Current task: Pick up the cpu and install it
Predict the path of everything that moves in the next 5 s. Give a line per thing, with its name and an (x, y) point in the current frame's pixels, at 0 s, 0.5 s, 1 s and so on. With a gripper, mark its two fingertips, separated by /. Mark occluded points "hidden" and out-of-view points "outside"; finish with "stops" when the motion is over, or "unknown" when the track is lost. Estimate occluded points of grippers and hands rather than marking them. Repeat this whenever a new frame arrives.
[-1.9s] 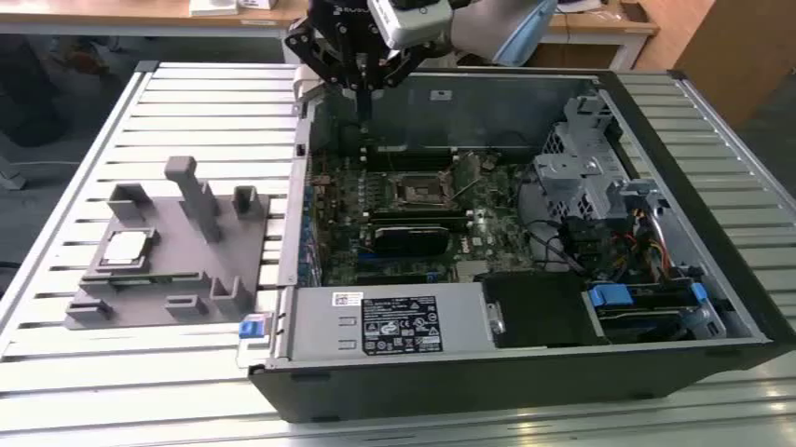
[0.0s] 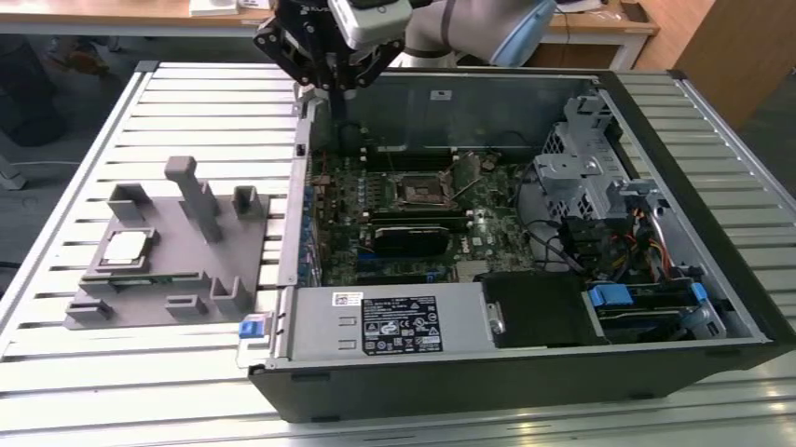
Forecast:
gripper: (341, 122)/(341, 122) (328, 122)/(327, 122) (316, 122)/(315, 122) (303, 122)/(302, 122) (290, 122)/(289, 122) (277, 122)/(277, 122) (266, 122)/(265, 122) (254, 122)/(253, 122) (244, 122)/(244, 122) (235, 122)/(234, 122) (225, 123)/(224, 122)

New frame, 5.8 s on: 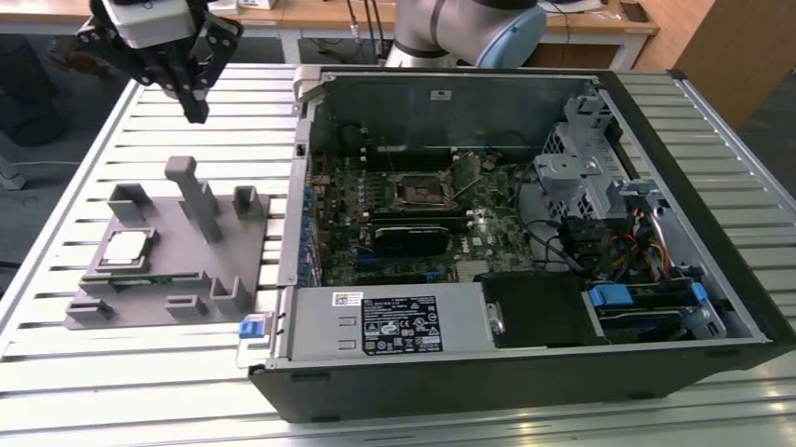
gripper: (204, 123)/(203, 123) (186, 123)/(185, 123) (166, 123)/(166, 123) (147, 123)/(146, 123) (127, 123)/(126, 123) (106, 123)/(106, 123) (88, 123)/(88, 123) (74, 124)/(74, 124) stops

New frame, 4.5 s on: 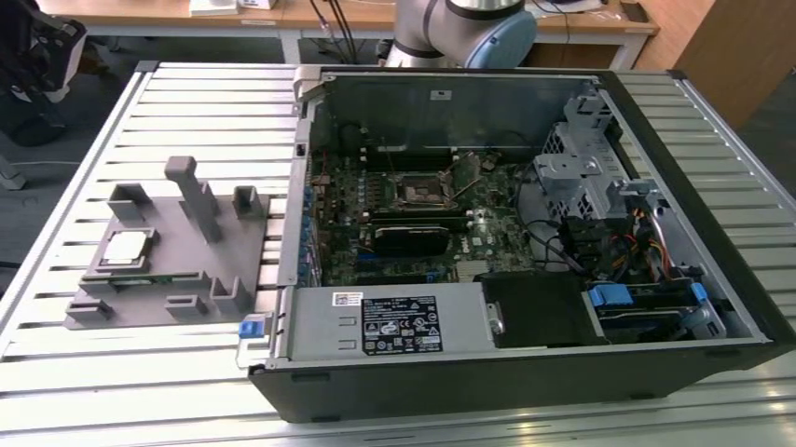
gripper: (72, 124)/(72, 124) (72, 129)/(71, 129) (69, 137)/(68, 137) (68, 145)/(68, 145) (70, 153)/(69, 153) (73, 161)/(73, 161) (82, 170)/(70, 170) (95, 176)/(63, 177) (108, 181)/(55, 182) (119, 184)/(48, 185) (128, 186)/(42, 187)

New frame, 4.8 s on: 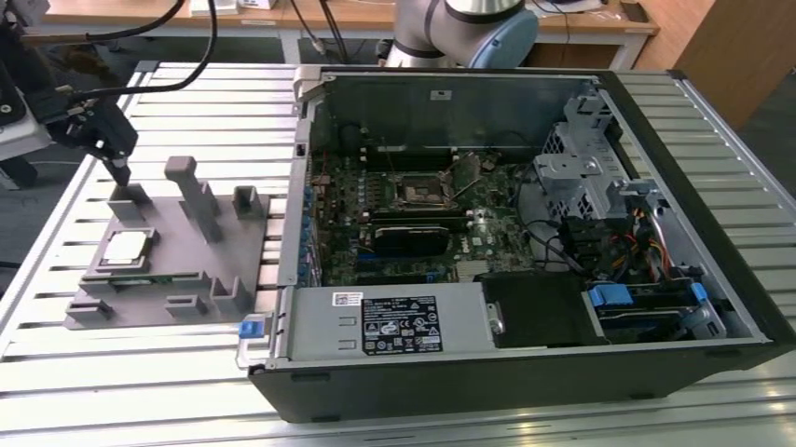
gripper: (124, 186)/(45, 187) (129, 189)/(44, 190) (132, 194)/(48, 195) (135, 199)/(53, 200) (138, 203)/(56, 204) (140, 205)/(58, 207) (142, 209)/(62, 211) (146, 214)/(67, 217) (143, 218)/(65, 221) (145, 222)/(69, 225) (147, 228)/(76, 230)

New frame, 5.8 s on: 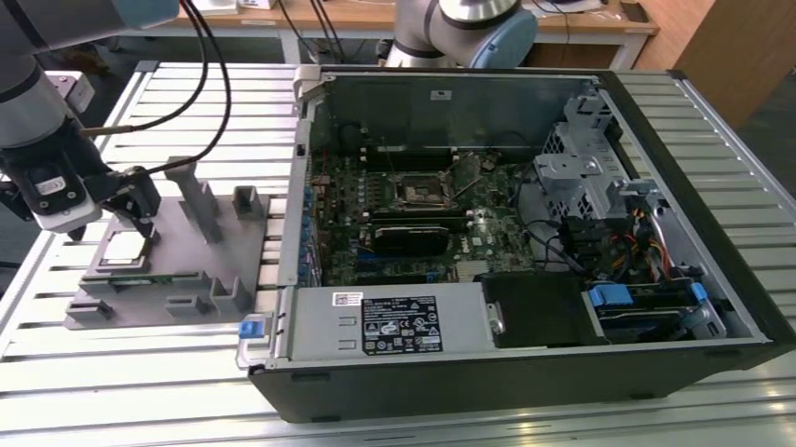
gripper: (150, 234)/(84, 236) (148, 237)/(88, 239) (149, 239)/(90, 240) (151, 242)/(93, 243) (152, 245)/(95, 246) (153, 247)/(96, 248) (153, 249)/(101, 250) (151, 250)/(102, 250) (150, 250)/(105, 250) stops

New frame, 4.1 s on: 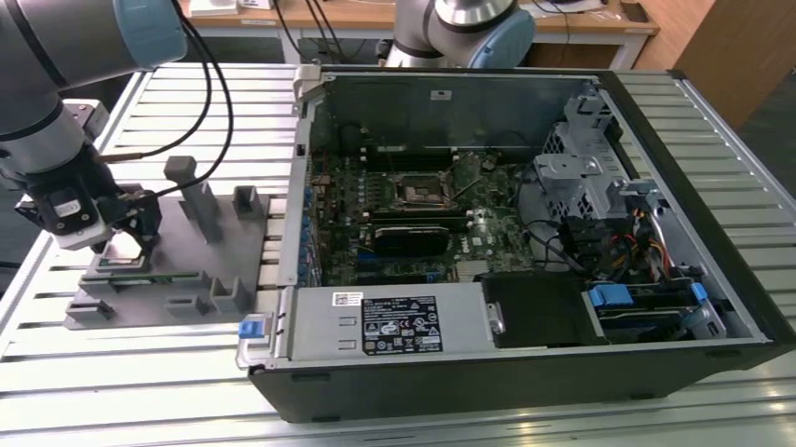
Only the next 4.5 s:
gripper: (149, 250)/(106, 250) (146, 250)/(111, 250) (146, 250)/(111, 250) (147, 250)/(111, 250) (147, 248)/(106, 248) (145, 248)/(104, 248) (144, 249)/(107, 249) (143, 249)/(108, 249) (138, 242)/(103, 243) (133, 236)/(97, 236)

